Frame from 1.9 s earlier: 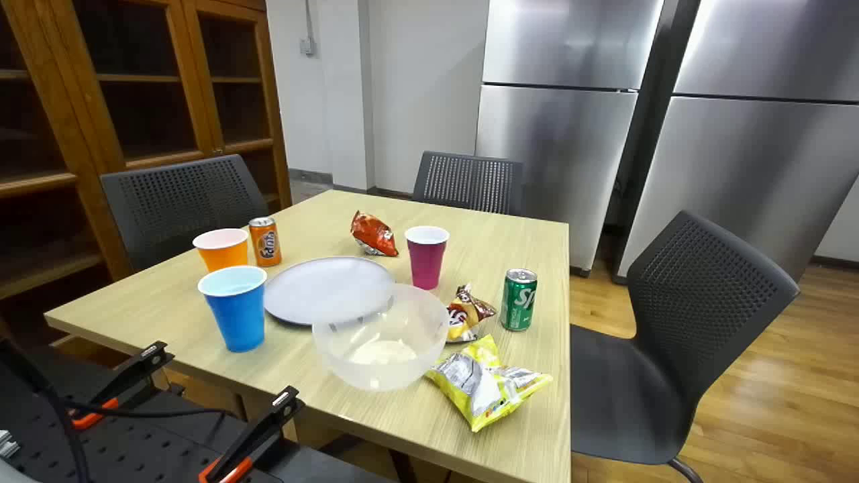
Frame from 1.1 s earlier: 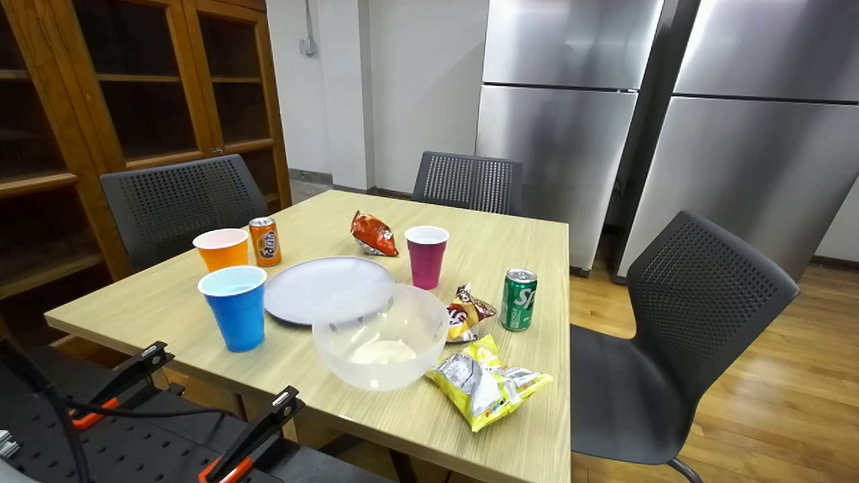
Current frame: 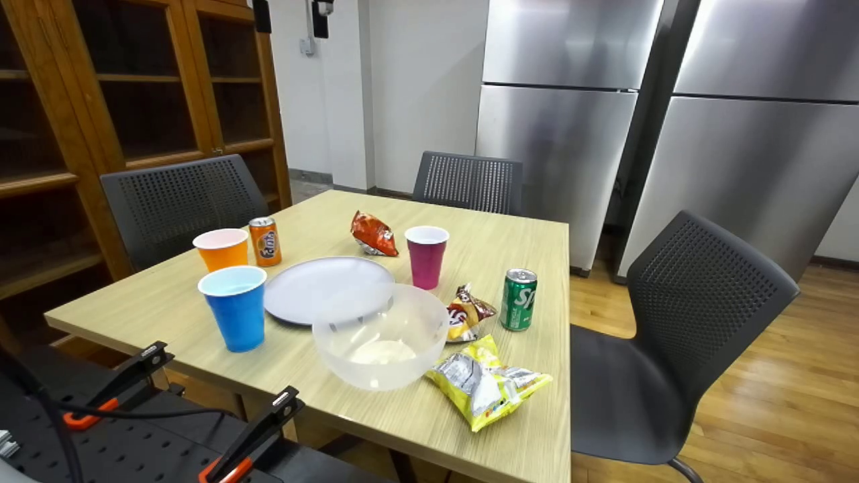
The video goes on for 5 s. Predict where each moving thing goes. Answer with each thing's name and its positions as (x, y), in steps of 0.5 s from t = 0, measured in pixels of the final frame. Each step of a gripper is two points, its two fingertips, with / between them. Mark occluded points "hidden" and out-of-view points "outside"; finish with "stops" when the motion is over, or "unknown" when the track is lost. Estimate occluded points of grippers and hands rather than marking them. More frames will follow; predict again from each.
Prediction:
gripper: (324, 38)/(269, 34) (346, 75)/(297, 70) (359, 101)/(315, 95) (363, 106)/(321, 100) (363, 106)/(321, 101) (365, 129)/(328, 122) (371, 149)/(341, 139) (376, 166)/(351, 154) (382, 186)/(362, 173) (386, 201)/(371, 187) (385, 214)/(373, 201)

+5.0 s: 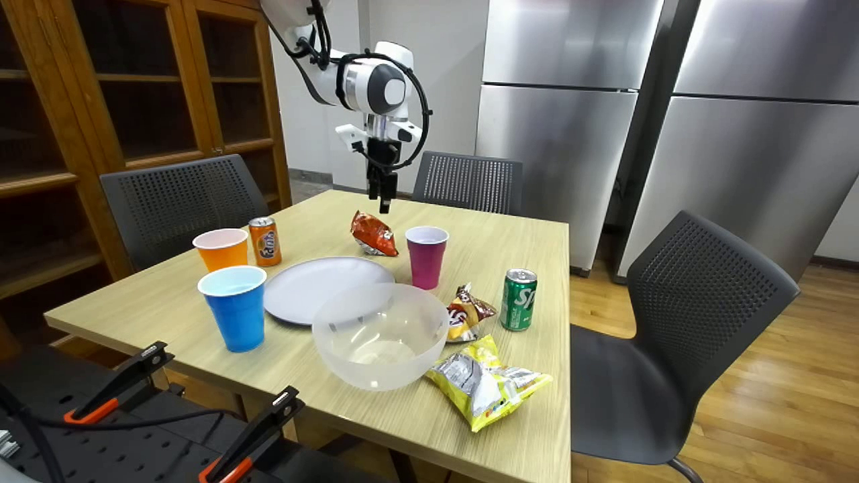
red chip bag: (373, 235) (373, 235) (373, 235) (373, 235) (373, 236) (374, 227) (372, 210) (364, 201) (355, 203) (344, 211) (345, 213)
gripper: (385, 214)/(373, 201) (383, 223)/(372, 211) (382, 229)/(372, 218) (379, 231)/(374, 224) (377, 228)/(377, 228) (378, 220)/(378, 220) (376, 201)/(376, 200) (368, 192)/(368, 192) (358, 192)/(358, 192) (345, 202)/(345, 202) (345, 200)/(345, 200)

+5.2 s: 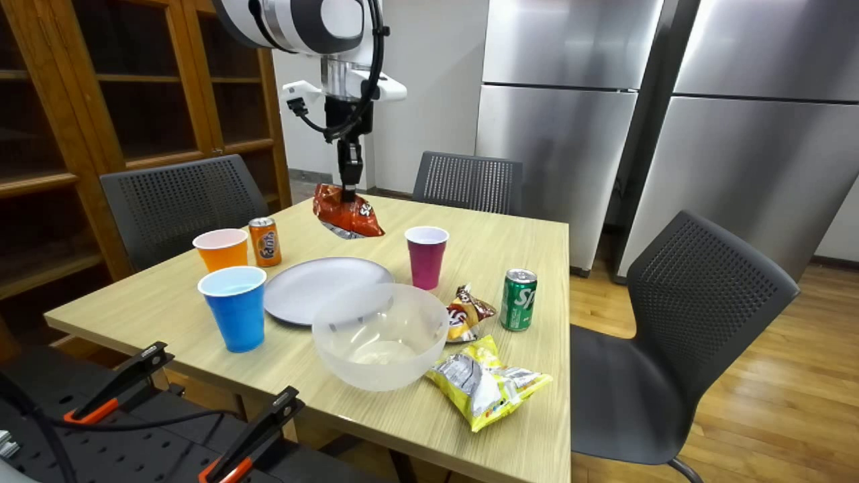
red chip bag: (345, 213) (355, 227) (364, 250) (372, 275) (376, 301) (380, 313) (385, 317) (390, 320) (387, 321) stops
gripper: (349, 201)/(349, 201) (359, 213)/(358, 213) (368, 235)/(368, 234) (378, 260)/(378, 259) (379, 291)/(379, 291) (391, 304)/(391, 304) (395, 313)/(395, 313) (399, 315)/(398, 312) (404, 307)/(398, 294) (413, 279)/(404, 260) (426, 272)/(418, 253)

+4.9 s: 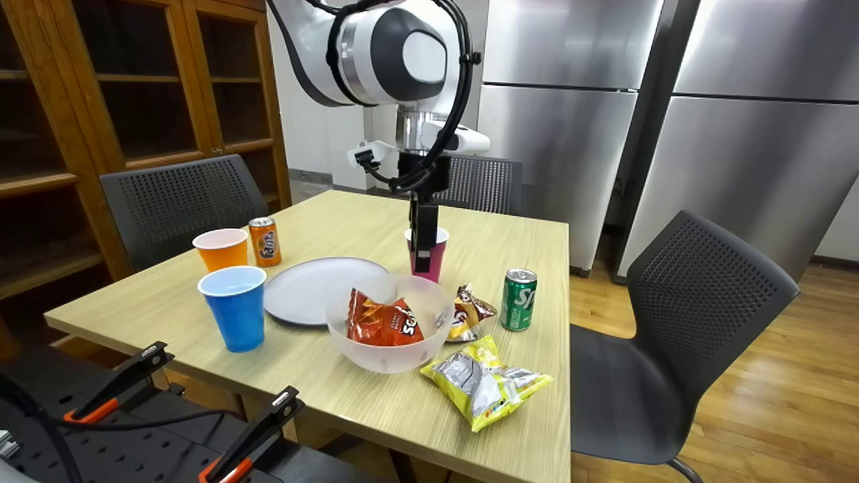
gripper: (424, 272)/(416, 253) (443, 273)/(435, 254) (466, 280)/(456, 261) (476, 293)/(464, 275) (474, 296)/(461, 280) (468, 301)/(453, 285) (464, 306)/(449, 290) (464, 310)/(449, 294) (465, 312)/(451, 299) (463, 311)/(458, 306) (464, 304)/(464, 304)

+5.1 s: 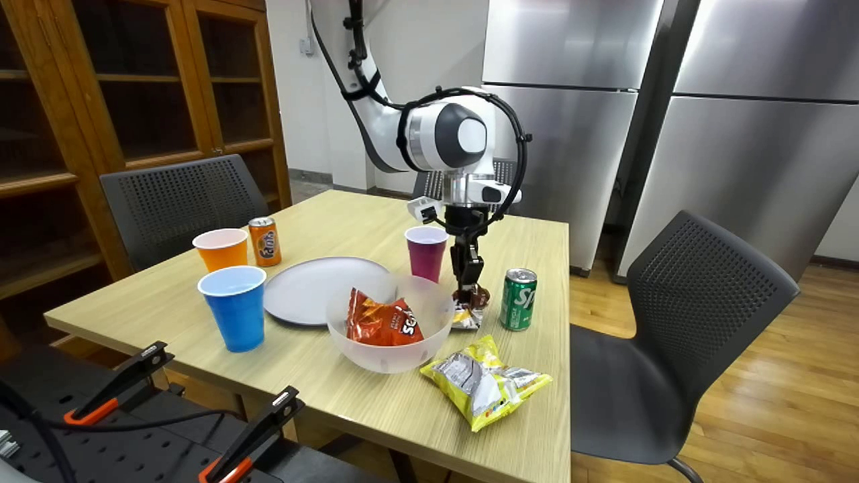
brown and yellow chip bag: (467, 309) (469, 297) (471, 278) (473, 261) (465, 255) (447, 259) (424, 270) (405, 281) (397, 292) (400, 298) (403, 299)
gripper: (465, 303)/(464, 303) (469, 292)/(468, 292) (473, 274)/(472, 274) (476, 256)/(476, 255) (466, 249)/(466, 249) (448, 252)/(448, 251) (425, 263)/(425, 263) (405, 270)/(404, 270) (398, 287)/(398, 287) (402, 293)/(401, 292) (405, 295)/(400, 290)

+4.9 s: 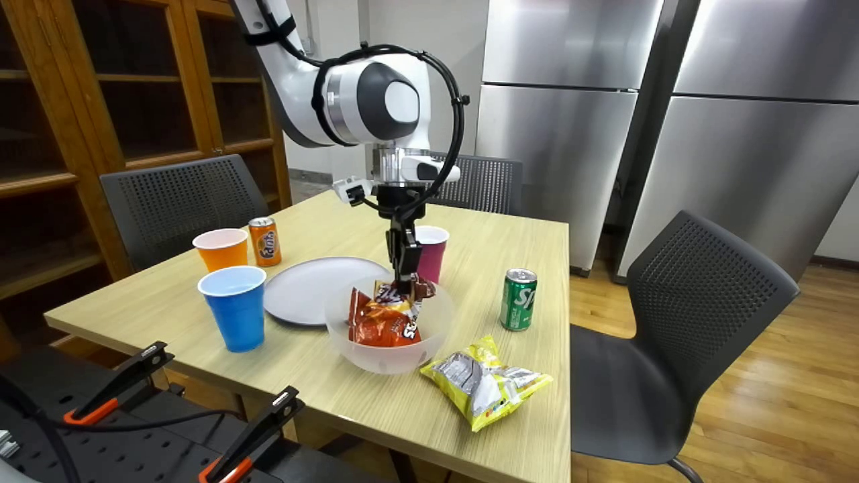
gripper: (404, 294)/(402, 292) (409, 290)/(397, 279) (411, 265)/(394, 250) (412, 244)/(394, 231) (417, 223)/(398, 211) (423, 218)/(404, 208) (425, 223)/(406, 215) (427, 233)/(408, 226) (423, 240)/(414, 236) stops

